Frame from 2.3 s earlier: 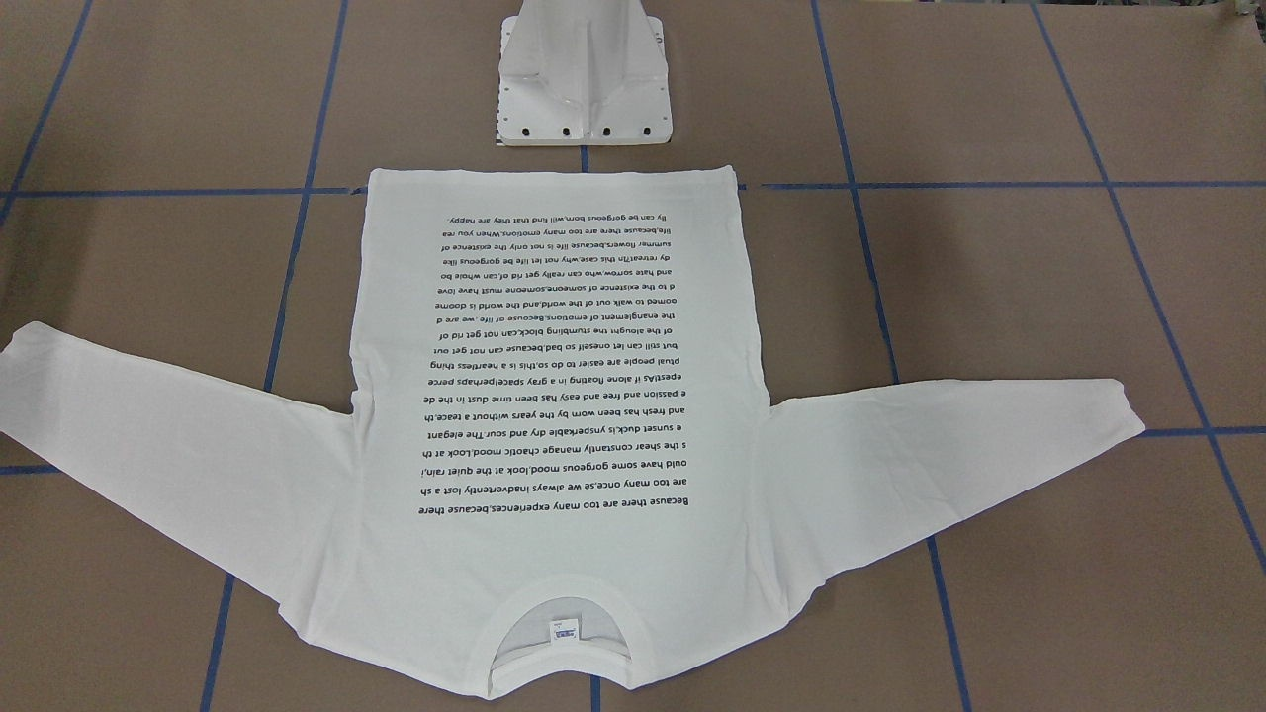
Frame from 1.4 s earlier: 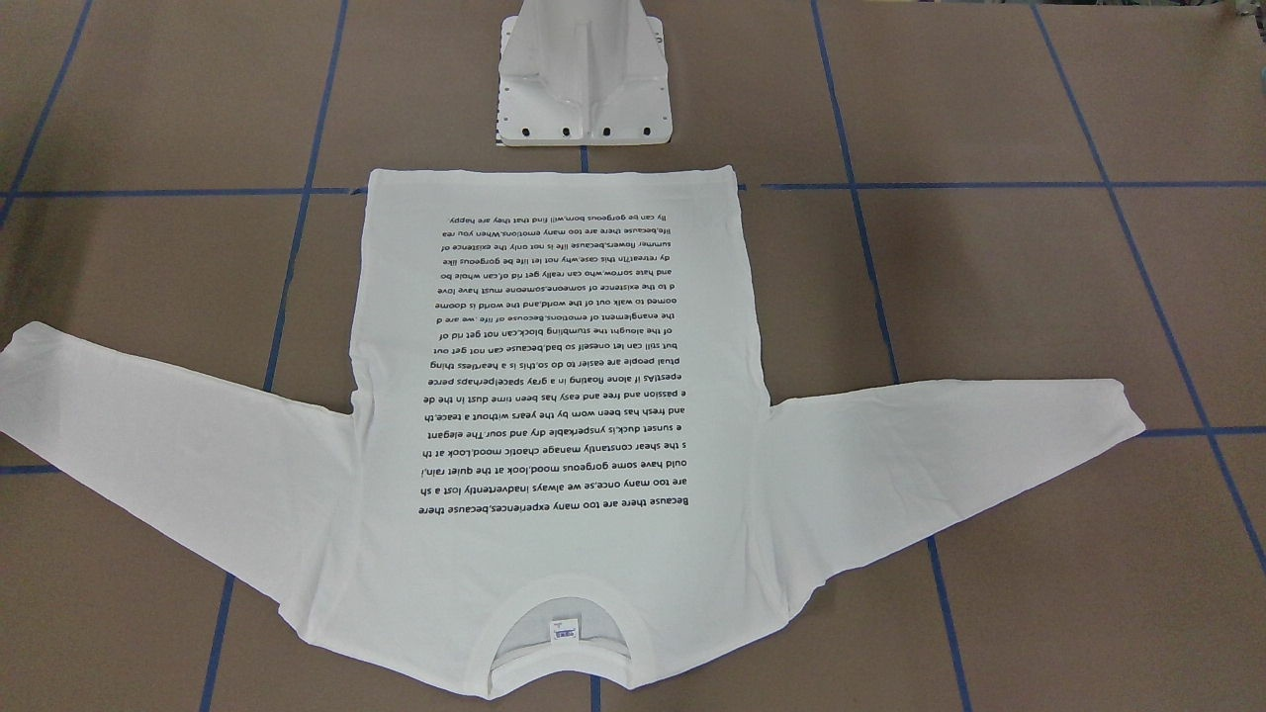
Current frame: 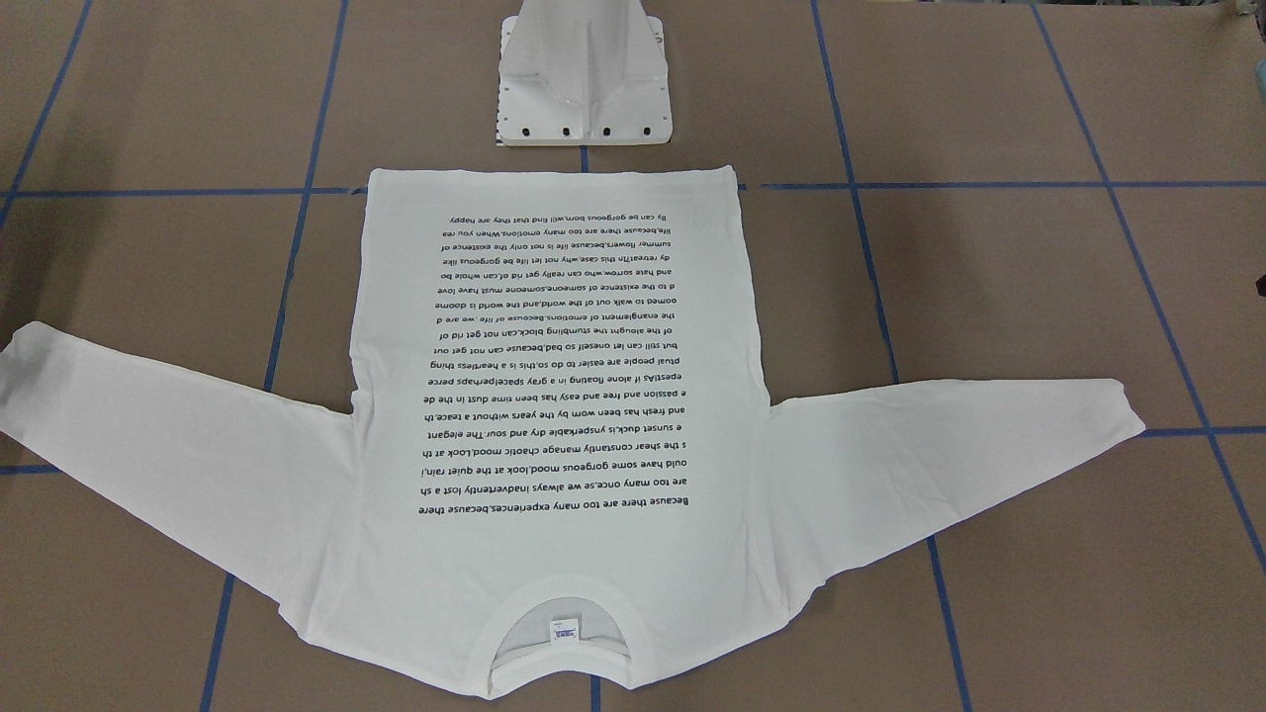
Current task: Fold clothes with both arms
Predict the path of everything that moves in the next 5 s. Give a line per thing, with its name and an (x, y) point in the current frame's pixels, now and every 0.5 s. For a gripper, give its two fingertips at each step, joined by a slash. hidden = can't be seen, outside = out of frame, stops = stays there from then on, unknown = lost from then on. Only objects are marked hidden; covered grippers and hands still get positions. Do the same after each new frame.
white long-sleeved printed shirt: (560, 447) (560, 447) (561, 447) (564, 447) (590, 448) (614, 449) stops
robot's right gripper: outside outside outside (42, 397)/(41, 397) (260, 428)/(259, 428) (546, 462)/(545, 461) (735, 400)/(733, 399) (752, 387)/(751, 386) (757, 393)/(750, 391) (782, 404)/(739, 391) (682, 435)/(617, 415)

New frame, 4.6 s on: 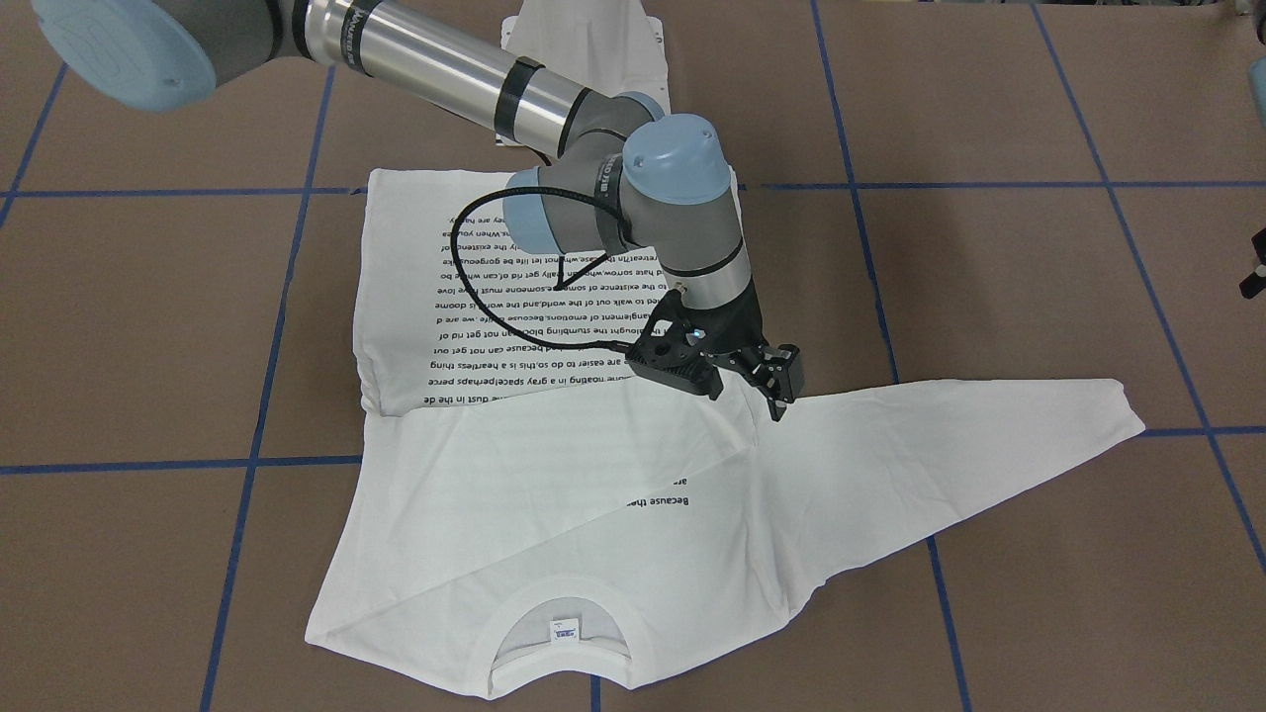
robot's left gripper: outside/(1248, 295) outside/(1243, 301) (1264, 368)/(1191, 349) (1199, 404)/(1134, 392) (1160, 405)/(1108, 397) (1141, 402)/(1113, 398) (1129, 401)/(1100, 397) (1124, 402)/(1101, 398) (1111, 401)/(1111, 401) (1099, 401)/(1099, 401) (1110, 409)/(1097, 403)
robot's right gripper: (776, 414)/(721, 396) (629, 443)/(566, 422) (351, 460)/(288, 443) (174, 453)/(109, 444) (143, 448)/(78, 442) (138, 442)/(72, 437) (125, 439)/(60, 433) (118, 423)/(53, 418) stops

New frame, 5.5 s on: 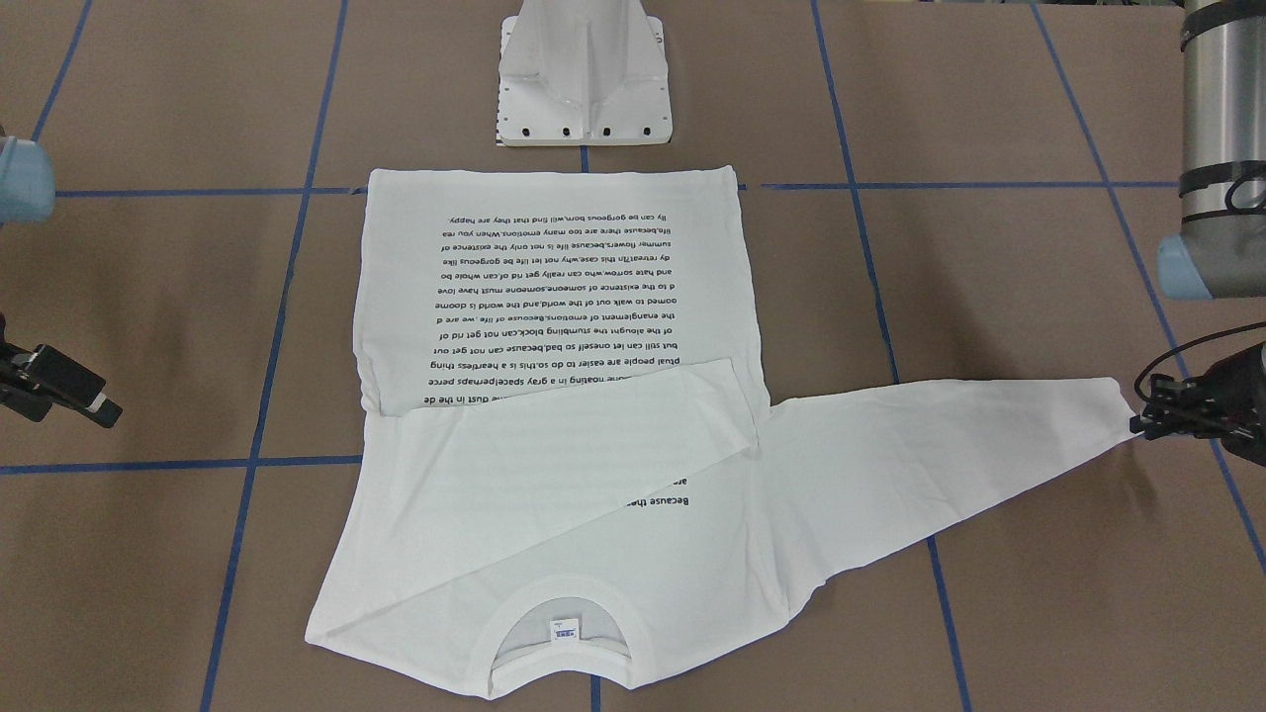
white long-sleeved printed shirt: (623, 447) (623, 447) (623, 447) (623, 447) (623, 447) (623, 447) (621, 447) (617, 447) (599, 443) (579, 439) (565, 436)
robot's left gripper: (1144, 432)/(1130, 426) (1156, 446)/(1134, 437) (1155, 444)/(1126, 432) (1154, 439)/(1125, 428) (1145, 438)/(1122, 428) (1131, 432)/(1125, 429) (1106, 422)/(1106, 421) (1058, 402)/(1057, 402) (907, 374)/(906, 373) (668, 355)/(668, 355) (481, 369)/(480, 369)
robot's right gripper: (114, 419)/(49, 414) (114, 420)/(49, 414) (114, 420)/(49, 414) (114, 419)/(49, 413) (112, 417)/(47, 411) (110, 413)/(46, 407) (110, 413)/(46, 407) (90, 416)/(25, 410) (8, 433)/outside outside outside

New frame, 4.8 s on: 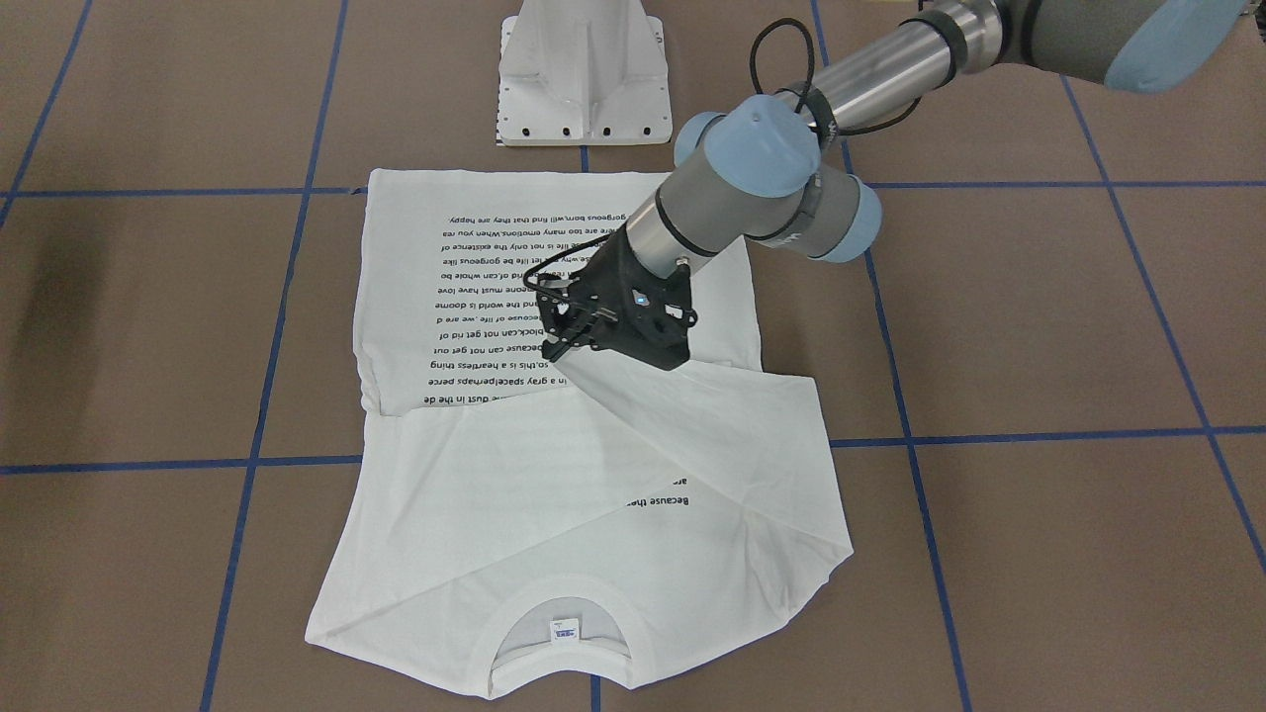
robot's left gripper: (550, 356)/(550, 356) (444, 390)/(443, 390) (405, 398)/(405, 398) (371, 384)/(370, 384) (364, 382)/(344, 377) (373, 357)/(300, 341) (490, 298)/(421, 278) (624, 231)/(562, 204) (679, 217)/(618, 188) stops
robot's right gripper: outside outside outside outside outside outside (132, 358)/(87, 338) (303, 247)/(269, 225) (372, 203)/(343, 178) (385, 190)/(358, 164) (388, 184)/(360, 158)

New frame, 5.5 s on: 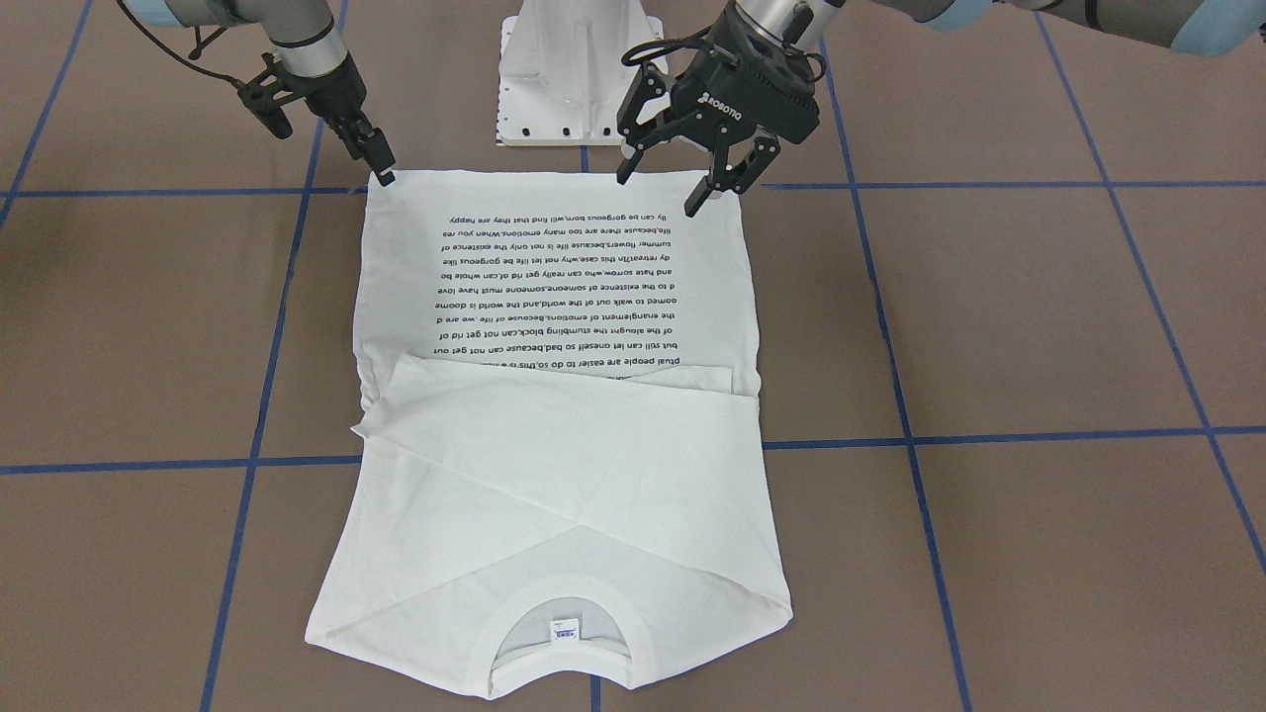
robot's left gripper: (684, 214)/(622, 183) (689, 214)/(627, 183) (694, 216)/(633, 185) (700, 218)/(640, 187) (701, 218)/(641, 187) (701, 218)/(641, 187) (717, 232)/(659, 208) (772, 228)/(723, 223) (751, 183)/(709, 187) (744, 164)/(708, 170) (741, 165)/(712, 171)
robot's right gripper: (389, 184)/(362, 159) (391, 186)/(366, 162) (389, 186)/(367, 165) (392, 185)/(371, 166) (393, 185)/(374, 168) (391, 180)/(388, 177) stops

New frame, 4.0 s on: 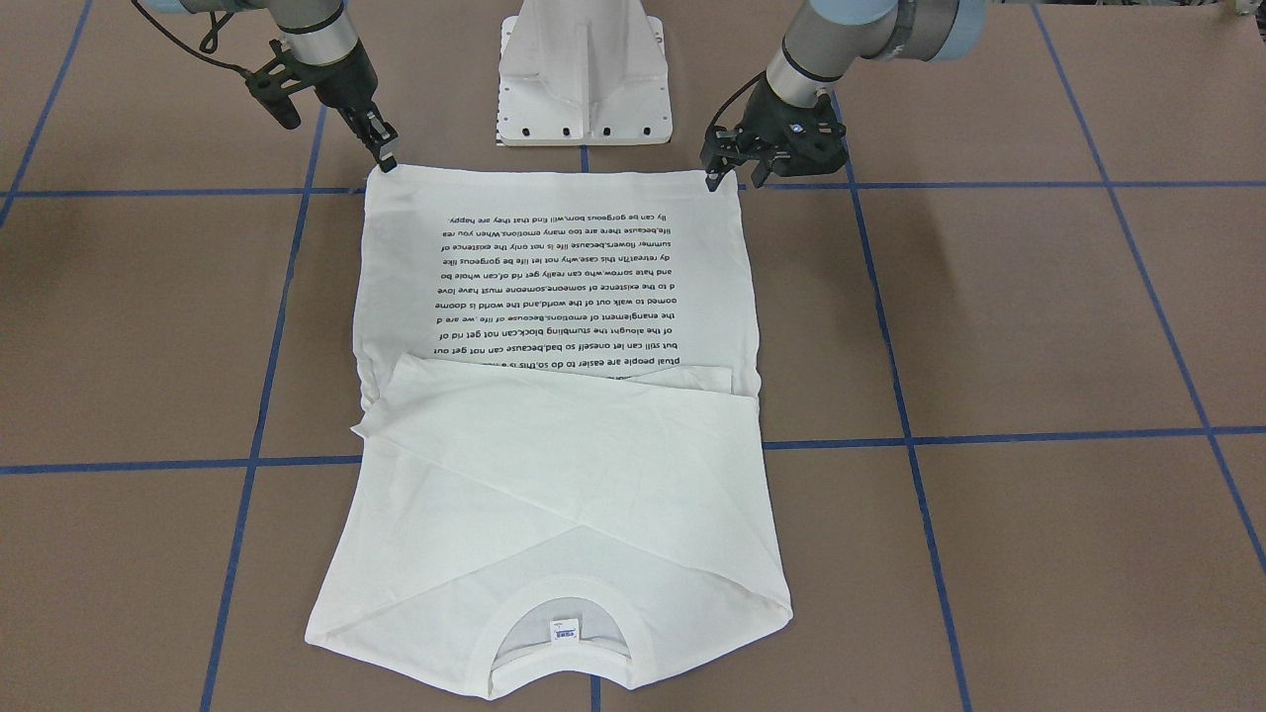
white long-sleeved printed shirt: (554, 433) (554, 433) (554, 433) (554, 433) (554, 433) (557, 418) (560, 401) (563, 401) (565, 422) (567, 443) (568, 456)
robot's left gripper: (752, 186)/(709, 189) (744, 165)/(708, 170) (741, 165)/(711, 170) (740, 170)/(718, 175) (728, 172)/(726, 172) (724, 171)/(724, 171) (719, 135)/(719, 135) (719, 86)/(719, 86) (723, 122)/(722, 122) (726, 241)/(725, 241) (772, 351)/(772, 351)
robot's right gripper: (390, 170)/(390, 170) (390, 170)/(390, 170) (391, 170)/(391, 170) (391, 170)/(390, 170) (390, 170)/(390, 170) (389, 170)/(389, 170) (391, 146)/(391, 146) (401, 110)/(400, 110) (372, 147)/(372, 147) (342, 256)/(341, 256) (329, 374)/(329, 374)

